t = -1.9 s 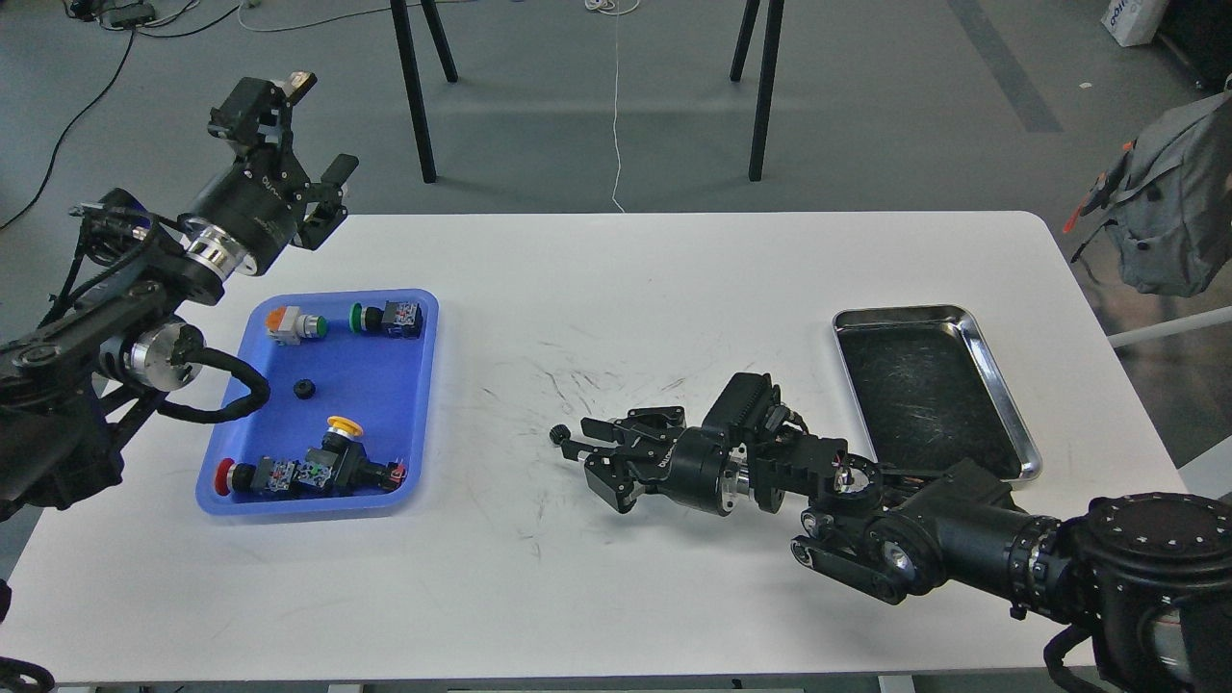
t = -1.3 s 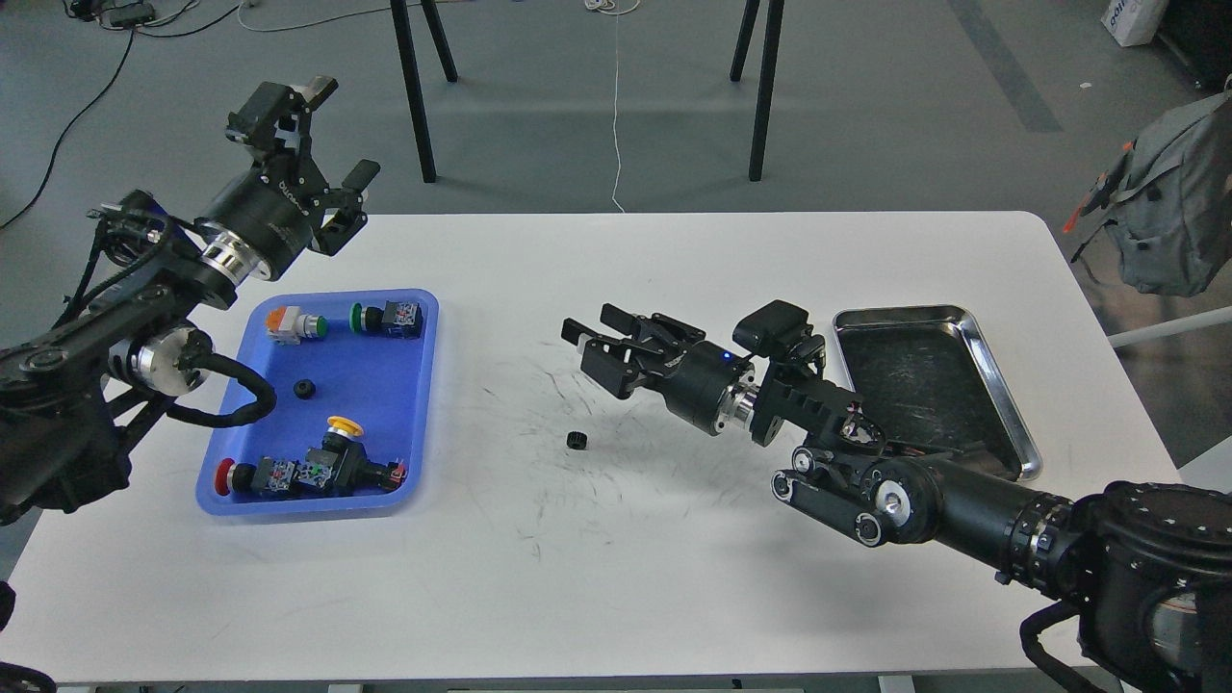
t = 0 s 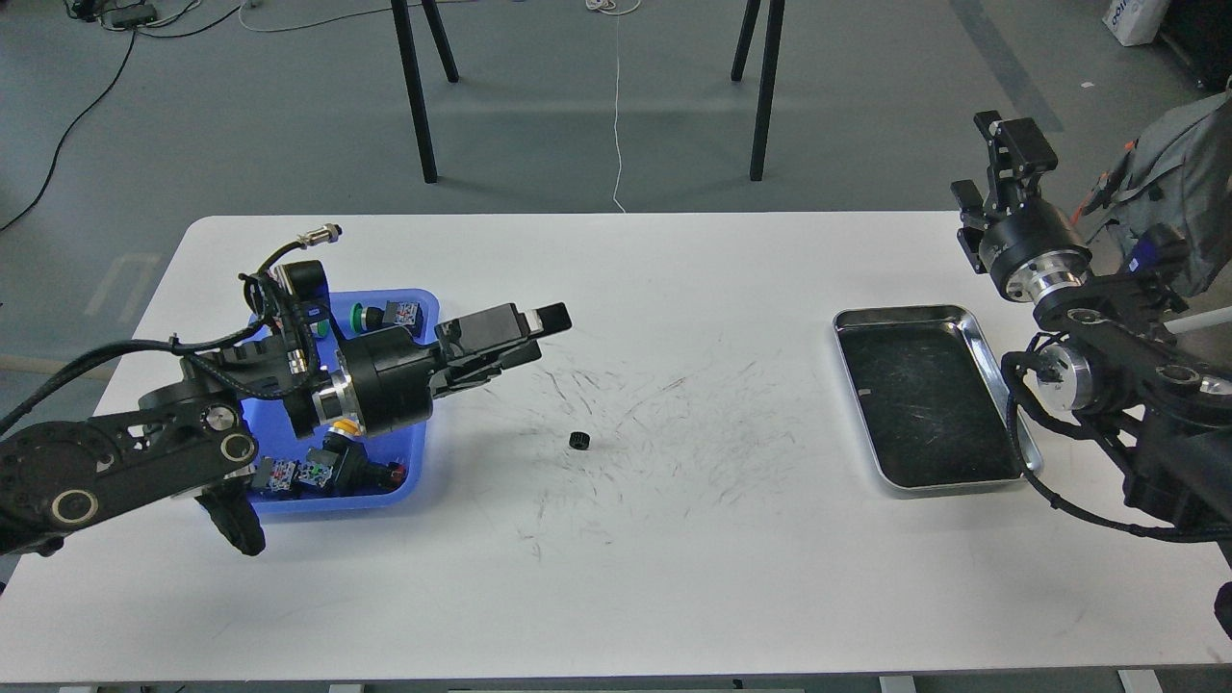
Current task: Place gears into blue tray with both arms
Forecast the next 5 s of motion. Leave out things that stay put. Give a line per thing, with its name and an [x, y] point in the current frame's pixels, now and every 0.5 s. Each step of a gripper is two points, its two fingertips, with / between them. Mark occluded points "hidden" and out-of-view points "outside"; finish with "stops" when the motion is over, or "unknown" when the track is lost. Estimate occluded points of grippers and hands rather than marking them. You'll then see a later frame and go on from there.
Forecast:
robot's left gripper: [564, 319]/[536, 345] [590, 360]/[556, 358] [584, 388]/[543, 357] [599, 447]/[573, 379] [583, 451]/[563, 391] [594, 466]/[577, 415] [602, 467]/[585, 420] [600, 457]/[586, 417] [596, 457]/[582, 421] [594, 458]/[585, 435] [590, 442]/[586, 432]
robot's right gripper: [986, 116]/[960, 182] [1030, 131]/[998, 197] [1027, 131]/[996, 196] [1027, 133]/[996, 199] [1025, 138]/[996, 203] [1025, 139]/[996, 204] [1022, 138]/[983, 203] [1009, 138]/[971, 203] [1008, 148]/[971, 212] [1005, 158]/[970, 221] [995, 169]/[963, 232]

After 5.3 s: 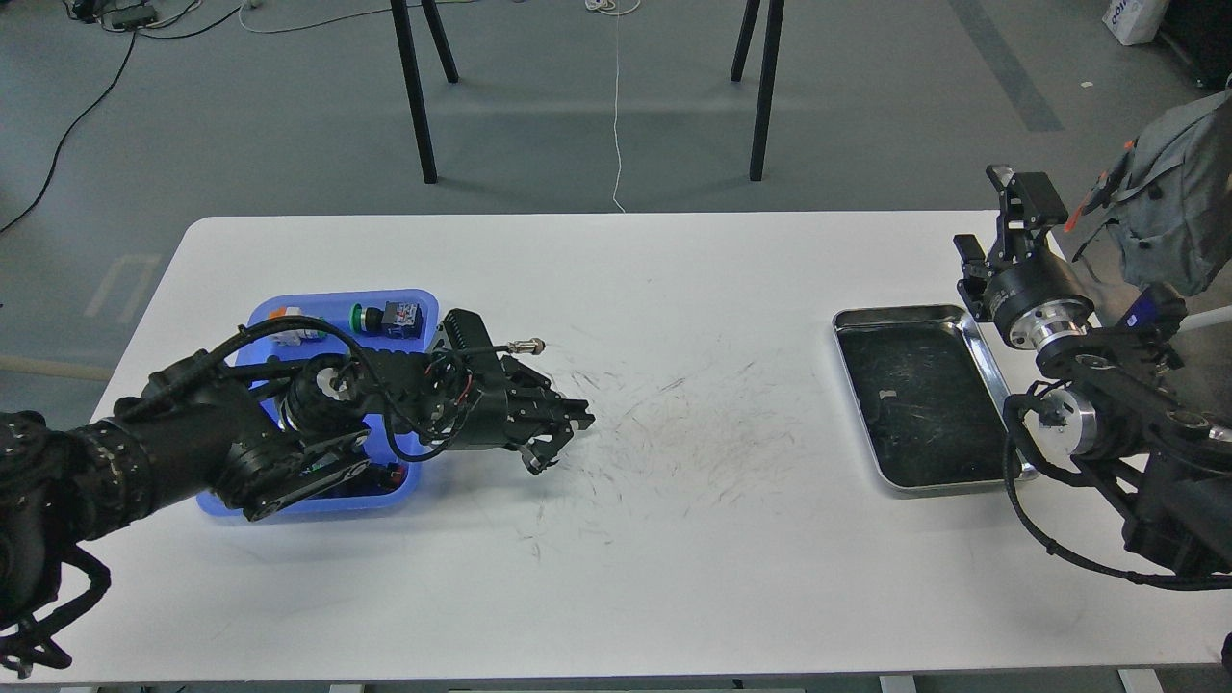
small black gear: [583, 414] [501, 350] [413, 351] [374, 371] [358, 382] [355, 386] [354, 387] [354, 387] [354, 387] [354, 387] hidden
robot's left gripper: [589, 420]/[585, 412] [492, 277]/[486, 274] [423, 350]/[416, 349] [373, 370]/[365, 369] [374, 370]/[357, 368] [376, 357]/[348, 354] [322, 206]/[286, 240] [313, 95]/[324, 165] [341, 68]/[377, 147] [383, 82]/[423, 162] [415, 85]/[454, 163]
robot's right gripper: [991, 169]/[959, 232] [987, 163]/[956, 226] [985, 160]/[954, 223] [978, 161]/[947, 225] [972, 164]/[942, 227] [970, 166]/[940, 230] [963, 162]/[933, 226] [952, 150]/[920, 215] [945, 129]/[907, 198] [950, 147]/[901, 217] [936, 150]/[886, 218]

